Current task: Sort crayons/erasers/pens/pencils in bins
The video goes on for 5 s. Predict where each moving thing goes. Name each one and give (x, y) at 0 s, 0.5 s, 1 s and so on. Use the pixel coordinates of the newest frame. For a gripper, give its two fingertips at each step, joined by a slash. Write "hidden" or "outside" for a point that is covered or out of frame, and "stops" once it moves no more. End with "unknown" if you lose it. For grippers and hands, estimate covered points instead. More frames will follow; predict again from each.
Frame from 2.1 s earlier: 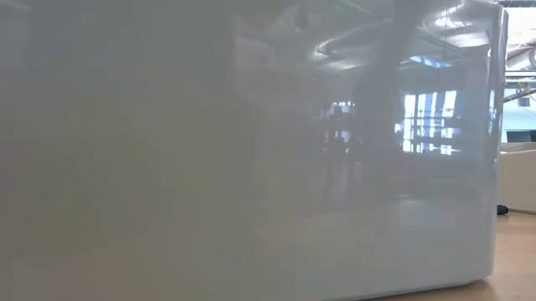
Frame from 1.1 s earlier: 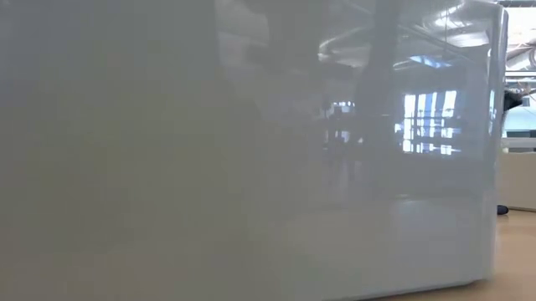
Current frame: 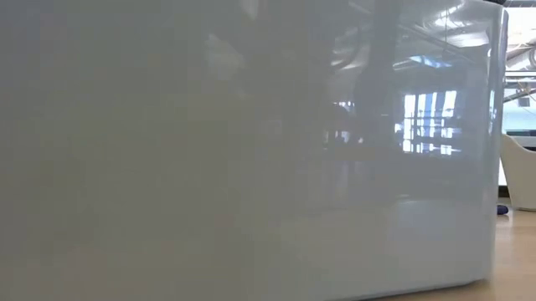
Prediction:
dark pen: hidden hidden hidden hidden hidden (529, 73) hidden hidden hidden (529, 48) hidden

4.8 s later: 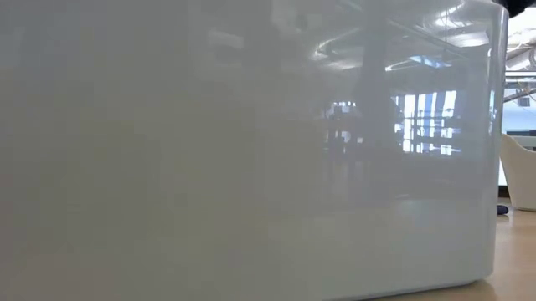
dark blue pen: (497, 210) (497, 210) (497, 210) (497, 210) (497, 210) (497, 210) hidden (518, 71) hidden hidden hidden
black robot gripper: outside outside outside outside (494, 191)/(479, 188) (492, 195)/(483, 192) (484, 151)/(478, 149) (534, 74)/(529, 69) outside outside outside

